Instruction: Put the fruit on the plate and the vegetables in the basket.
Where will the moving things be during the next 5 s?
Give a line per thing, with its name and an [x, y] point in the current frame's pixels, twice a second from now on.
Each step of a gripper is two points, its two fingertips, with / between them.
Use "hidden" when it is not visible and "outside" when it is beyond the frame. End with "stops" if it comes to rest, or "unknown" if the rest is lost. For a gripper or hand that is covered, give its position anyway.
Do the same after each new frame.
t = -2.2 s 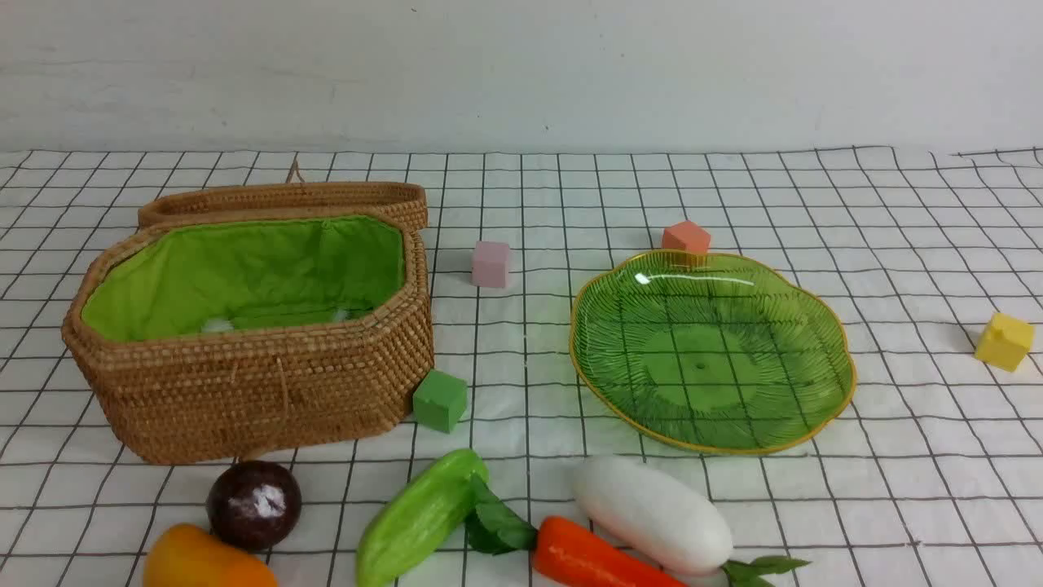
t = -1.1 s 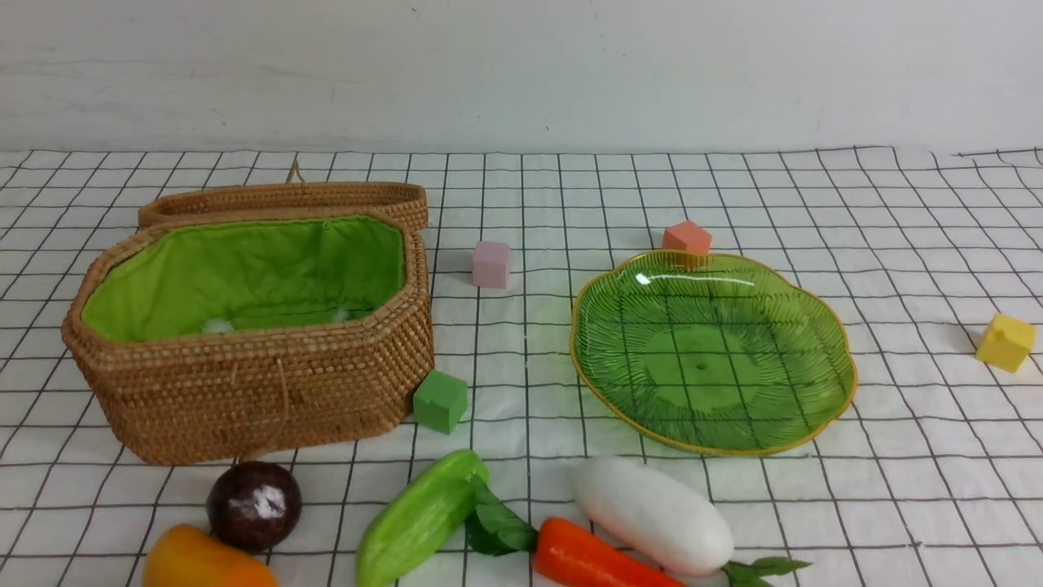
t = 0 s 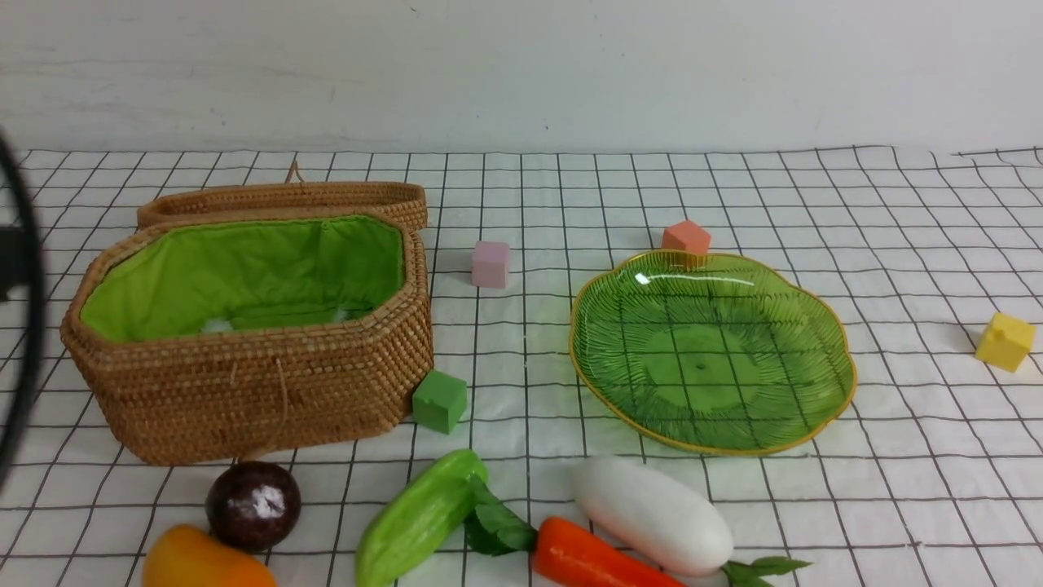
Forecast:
orange mango: [209, 567] [209, 567] [204, 571] [196, 573] [260, 496] [515, 276] [638, 341] [653, 343] [686, 334] [700, 327] [698, 329]
robot's left gripper: outside/[27, 262] [110, 567]/[179, 533] outside/[239, 553] outside/[227, 585] [197, 485]/[281, 428] [514, 228]/[588, 204] [613, 322]/[680, 317] [607, 327]/[675, 318] [570, 237]/[648, 226] [199, 205]/[305, 208] [160, 495]/[256, 487]

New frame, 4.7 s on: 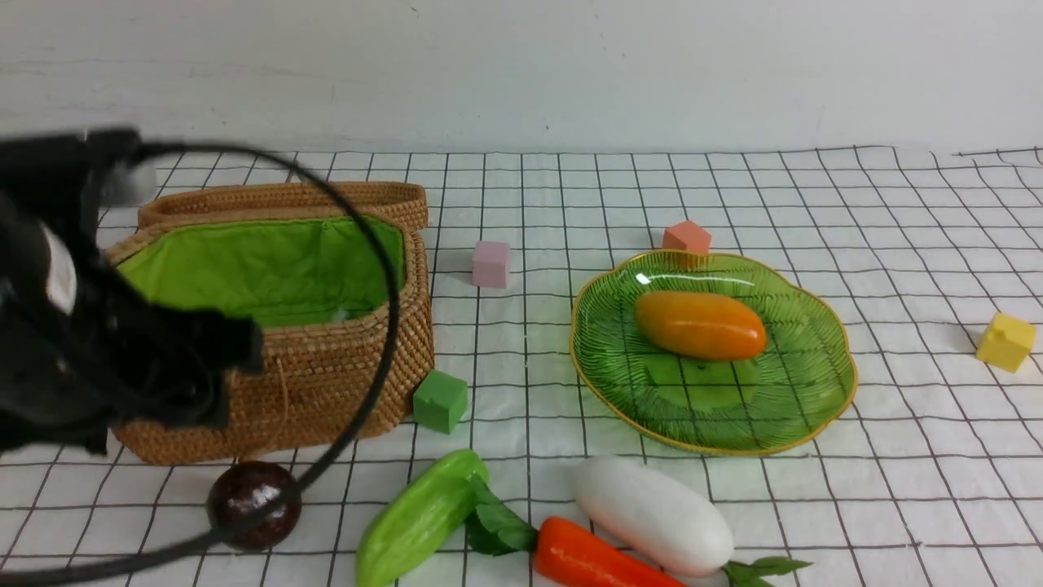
dark purple round fruit: [254, 504] [254, 504] [246, 504] [241, 499] [236, 493] [410, 426] [629, 344] [647, 377] [660, 390] [657, 386] [654, 383]
green gourd: [419, 518] [419, 518] [419, 518] [419, 518] [419, 518] [419, 518] [419, 518] [419, 518] [419, 518] [393, 491] [368, 463]
robot's left gripper: [103, 407]/[215, 395] [189, 510]/[277, 497] [201, 514]/[282, 492] [217, 523]/[292, 502] [198, 515]/[276, 495] [304, 490]/[382, 483] [591, 349]/[660, 349] [619, 373]/[697, 373] [531, 300]/[615, 320] [367, 465]/[436, 502] [377, 523]/[428, 555]

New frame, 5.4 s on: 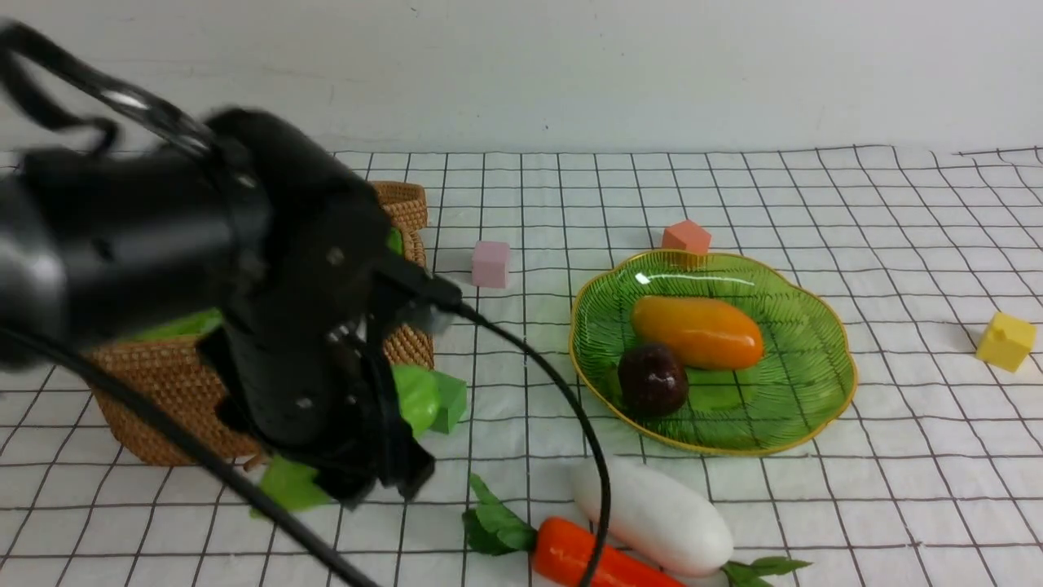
green gourd: [347, 440] [311, 372] [275, 303] [273, 323] stops
robot's left gripper: [298, 461]/[355, 500] [181, 231]/[224, 276] [193, 243]/[256, 302] [20, 228]/[92, 259] [19, 514]/[19, 514] [53, 547]/[53, 547] outside outside stops

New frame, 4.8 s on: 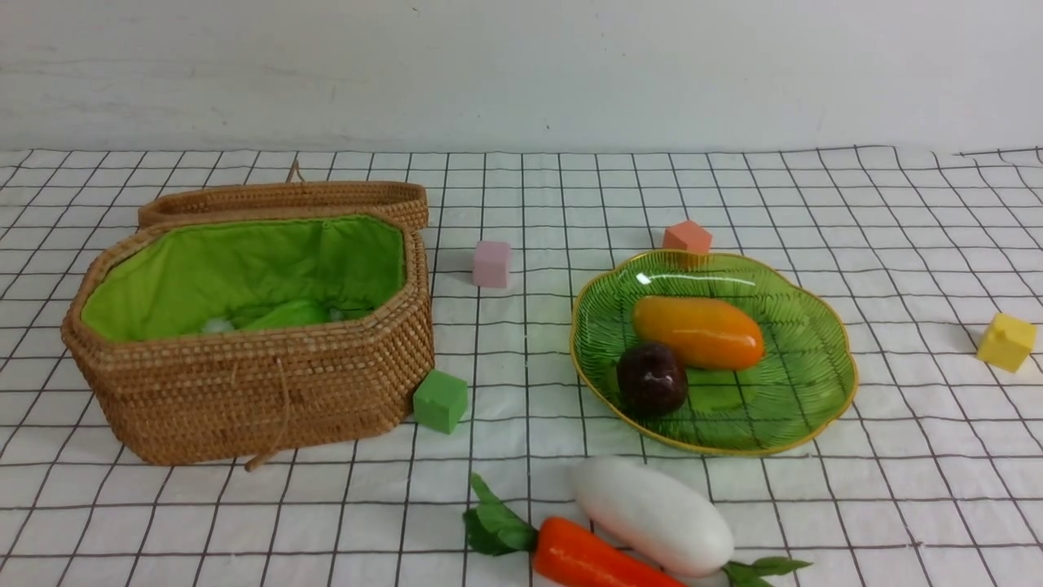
white radish with leaves: [655, 515] [655, 515] [654, 513] [653, 509] [652, 506] [410, 240] [321, 254] [244, 287] [212, 301] stops
orange carrot with leaves: [587, 554] [587, 554] [587, 554] [587, 554] [587, 554] [587, 554] [587, 554] [587, 554] [587, 554] [625, 504] [741, 354]
robot's right gripper: outside outside [836, 351]/[875, 342] [654, 534]/[721, 485] [642, 546]/[693, 510] [415, 279]/[464, 249] [262, 229]/[316, 209] [392, 183]/[446, 138] [609, 401]/[651, 339] outside/[611, 551] [613, 324]/[645, 301]

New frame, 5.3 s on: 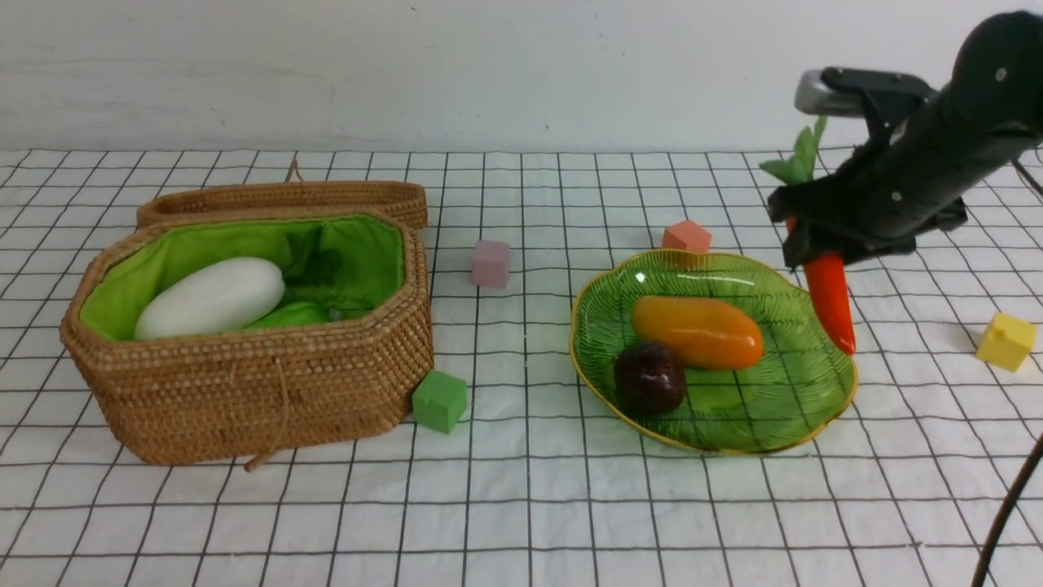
orange carrot with leaves: [818, 254] [786, 322] [764, 333] [751, 339] stops
yellow banana: hidden hidden hidden hidden [524, 519] [368, 353] [261, 339] stops
robot's right gripper: [784, 260]/[823, 260] [766, 290]/[831, 294] [646, 449]/[678, 395] outside [478, 526]/[487, 479] [212, 232]/[239, 199] [229, 281]/[275, 209] [671, 60]/[684, 50] [1016, 368]/[1016, 368] outside outside

